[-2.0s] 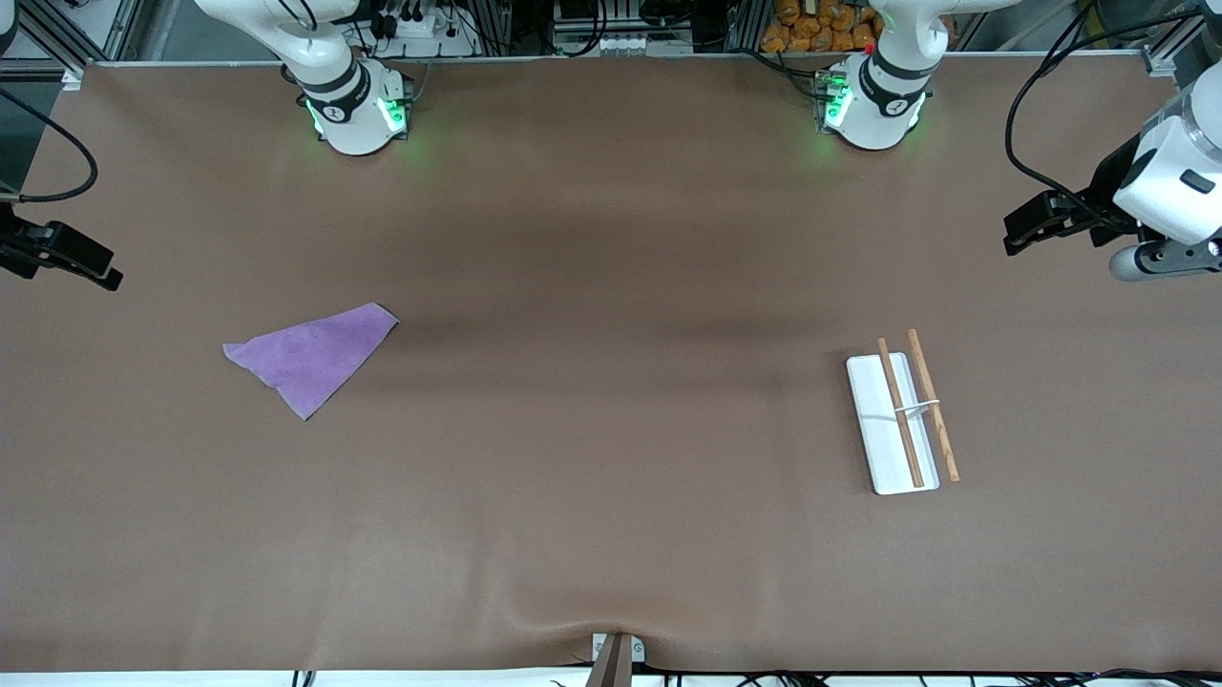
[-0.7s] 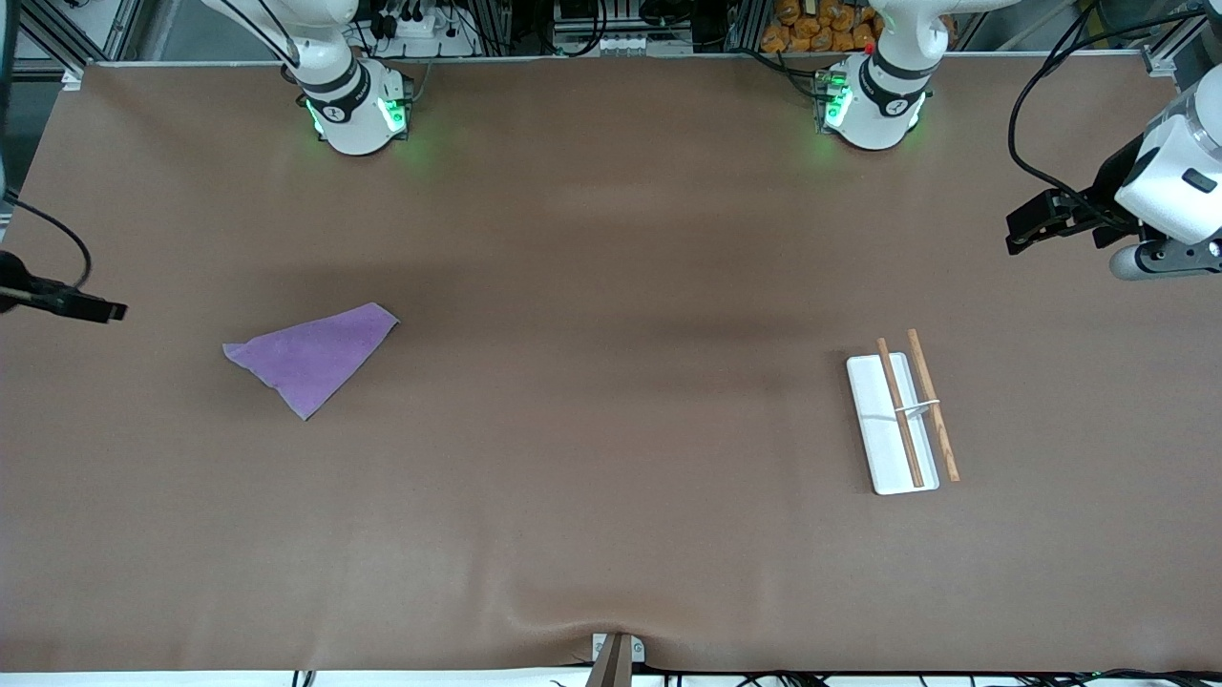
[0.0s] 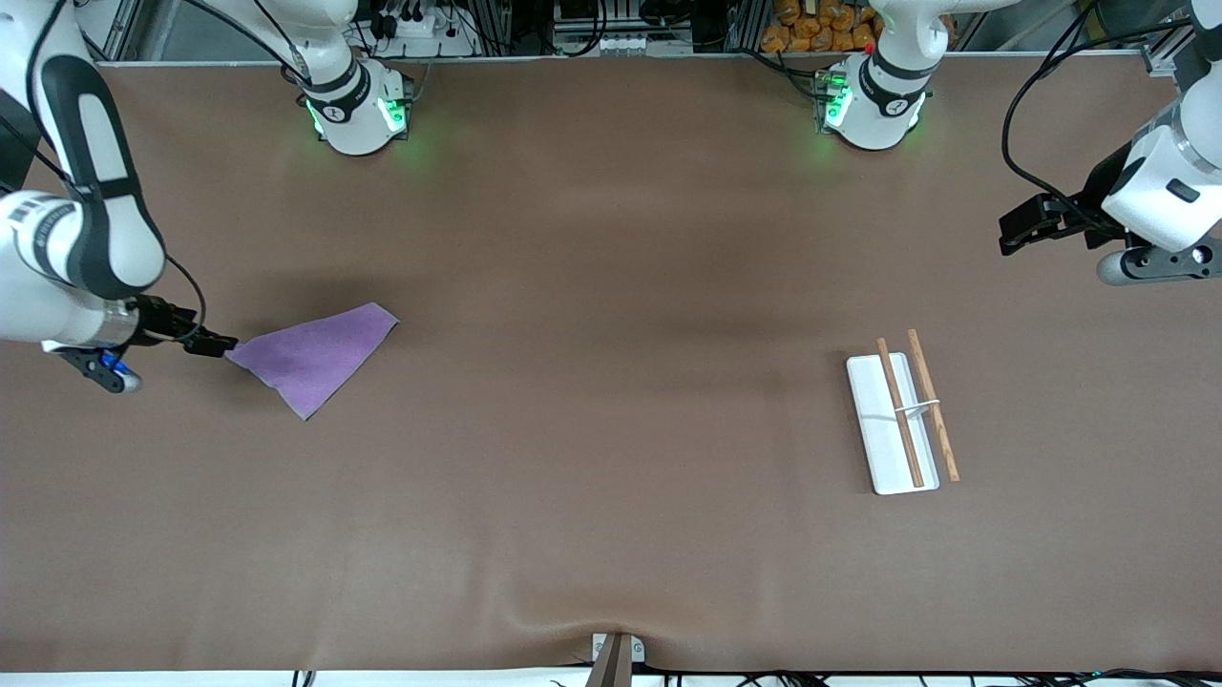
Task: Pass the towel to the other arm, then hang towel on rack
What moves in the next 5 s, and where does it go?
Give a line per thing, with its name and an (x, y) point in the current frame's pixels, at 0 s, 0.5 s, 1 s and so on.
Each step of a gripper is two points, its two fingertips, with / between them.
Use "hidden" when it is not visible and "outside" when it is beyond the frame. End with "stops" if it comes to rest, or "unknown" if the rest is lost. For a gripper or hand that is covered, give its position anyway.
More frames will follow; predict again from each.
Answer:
purple towel: (313, 355) (313, 355) (313, 355) (320, 353) (328, 351) (361, 344) (446, 332) (541, 330) (609, 339) (674, 344) (689, 349)
robot's left gripper: (1005, 249)/(1083, 242) (1003, 249)/(1081, 243) (1000, 249)/(1077, 243) (1000, 250)/(1077, 243) (999, 250)/(1076, 243) (999, 250)/(1076, 243) (999, 250)/(1076, 243) (995, 250)/(1072, 243) (989, 255)/(1064, 248) (941, 283)/(1004, 271) (898, 340)/(946, 323)
robot's right gripper: (193, 317)/(231, 343) (213, 333)/(249, 359) (235, 335)/(264, 360) (253, 340)/(265, 350) (258, 336)/(259, 336) (314, 318)/(315, 319) (403, 300)/(403, 302) (515, 291)/(515, 293) (607, 297)/(607, 299) (680, 296)/(679, 298) (692, 304)/(692, 306)

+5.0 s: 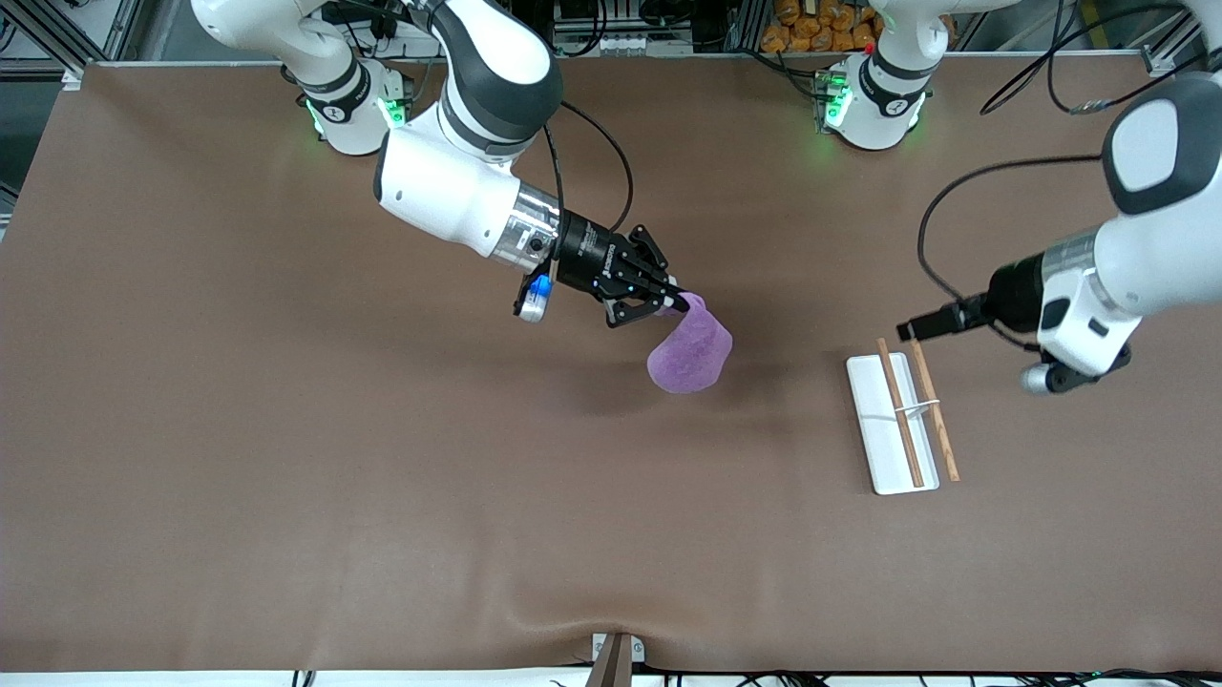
robot's left gripper: (901, 335)/(950, 318) (842, 385)/(874, 355) (745, 403)/(776, 363) (724, 400)/(755, 358) (717, 405)/(745, 361) (696, 412)/(721, 365) (691, 412)/(715, 363) (684, 404)/(710, 358) (686, 394)/(713, 348) (686, 383)/(702, 357) (705, 374)/(706, 373)

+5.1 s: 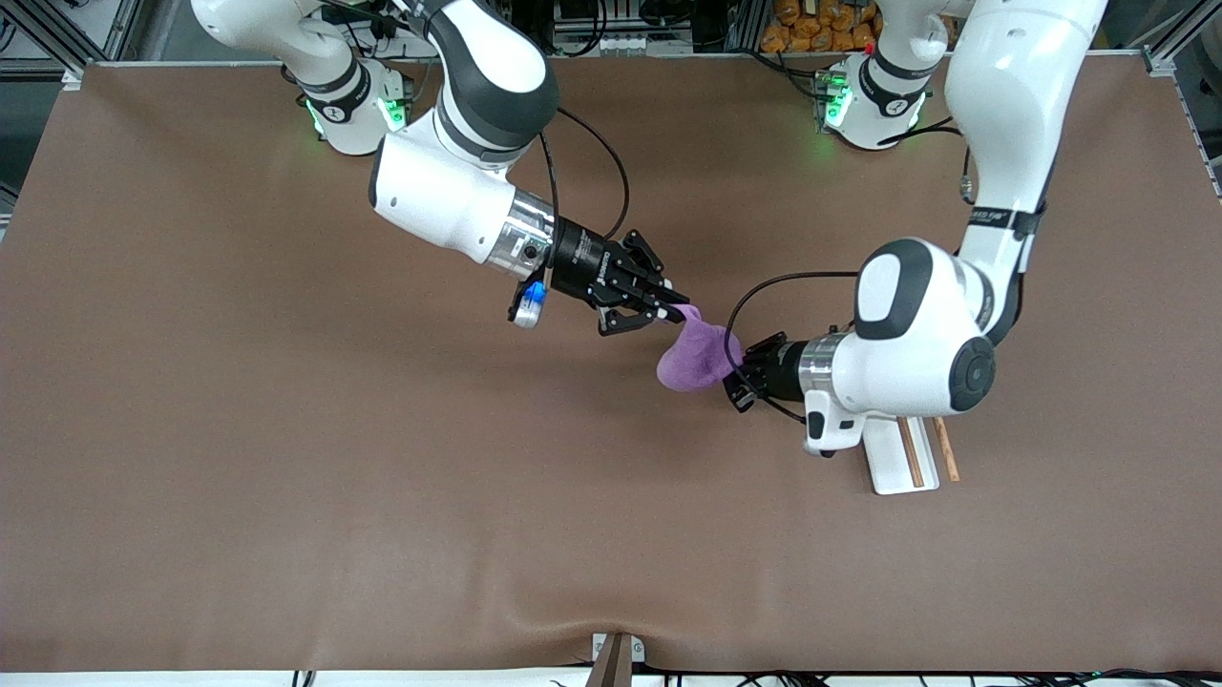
purple towel: (697, 353) (795, 397) (803, 391) (810, 386) (826, 400) (855, 408) (906, 412) (927, 412) (927, 411) (909, 412) (909, 412)
robot's left gripper: (717, 371)/(717, 370) (770, 360)/(771, 359) (817, 362)/(818, 361) (844, 370)/(846, 370) (859, 387)/(861, 387) (893, 402)/(895, 402) (962, 406)/(964, 407) (1010, 404)/(1012, 405) (1002, 403)/(1010, 405) (991, 399)/(1040, 412) (997, 363)/(1064, 366)
robot's right gripper: (688, 307)/(686, 318) (668, 289)/(660, 344) (537, 296)/(549, 354) (351, 304)/(386, 348) (164, 269)/(221, 294) (72, 211)/(143, 235) (69, 261)/(141, 280) (38, 252)/(112, 267) (42, 246)/(118, 258) (65, 250)/(139, 259) (64, 250)/(139, 259)

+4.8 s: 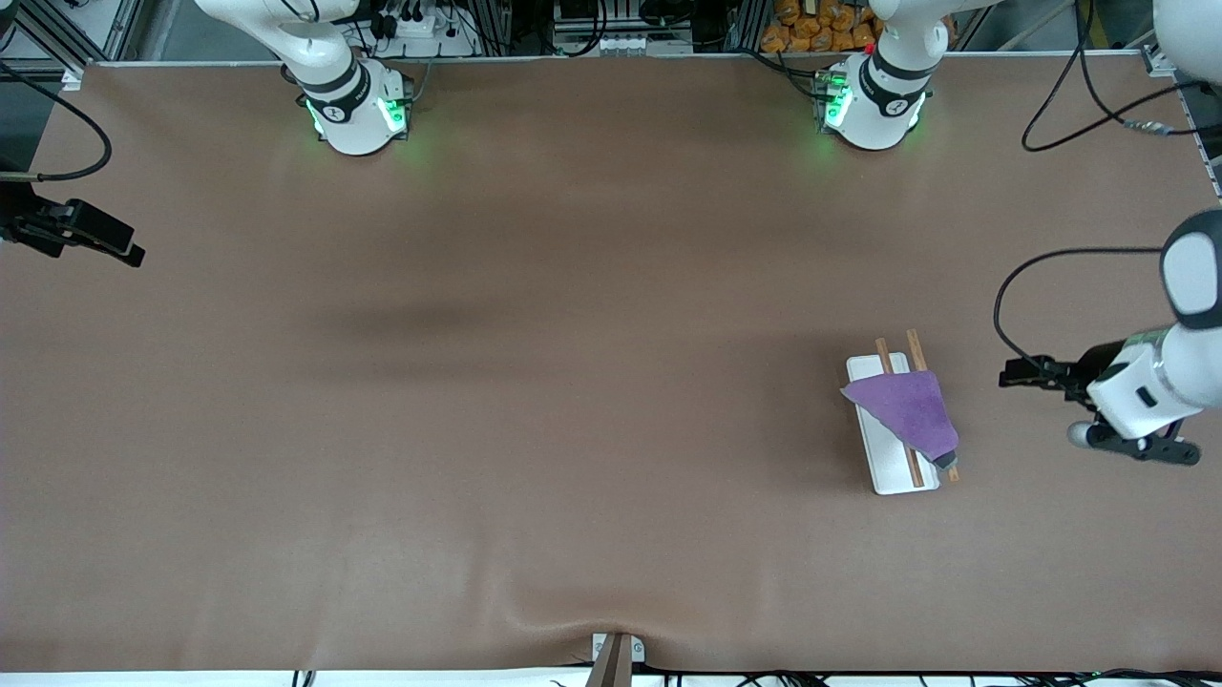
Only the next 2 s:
robot's left gripper: (1003, 380)/(1065, 392) (1015, 345)/(1086, 343) (1046, 297)/(1125, 294) (1029, 245)/(1111, 244) (1023, 222)/(1103, 220)

